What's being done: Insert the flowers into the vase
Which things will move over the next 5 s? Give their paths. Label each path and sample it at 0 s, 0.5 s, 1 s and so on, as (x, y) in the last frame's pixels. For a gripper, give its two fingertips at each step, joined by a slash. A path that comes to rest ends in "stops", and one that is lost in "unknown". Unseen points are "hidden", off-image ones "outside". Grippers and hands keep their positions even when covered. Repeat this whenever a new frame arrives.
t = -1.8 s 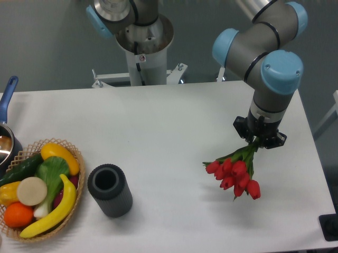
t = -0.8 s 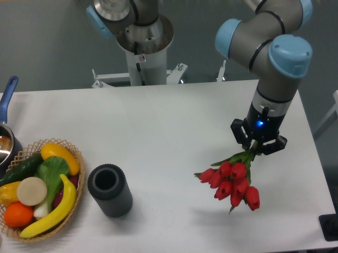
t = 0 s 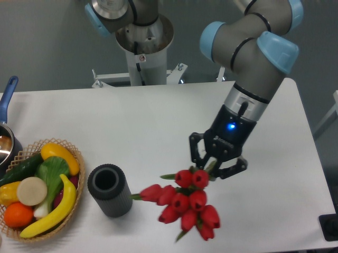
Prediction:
red tulip bouquet: (187, 197) (152, 184) (116, 171) (91, 153) (74, 144) (70, 139) (81, 140) (86, 141) (86, 144) (80, 157) (77, 163)
gripper: (200, 186)/(200, 185) (152, 187)/(150, 185) (131, 181)/(128, 177) (106, 165)/(103, 160) (80, 161)/(76, 154) (79, 154)/(76, 148) (94, 160)/(90, 153) (97, 158)/(92, 151) (96, 160)/(92, 153) (93, 172)/(89, 164) (90, 177)/(86, 169)

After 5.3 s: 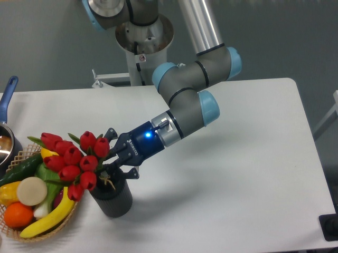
red tulip bouquet: (77, 164) (81, 170) (84, 173) (92, 173) (94, 173) (101, 171) (103, 174) (102, 179) (102, 183) (103, 182) (104, 180)
gripper: (91, 178)/(86, 168) (94, 183)/(89, 173) (96, 186)/(90, 175) (98, 189)/(91, 175) (101, 191)/(90, 170) (104, 192)/(89, 162) (106, 192)/(90, 161) (116, 190)/(98, 159) (149, 185)/(126, 157) (175, 179)/(148, 156) (235, 162)/(204, 152)

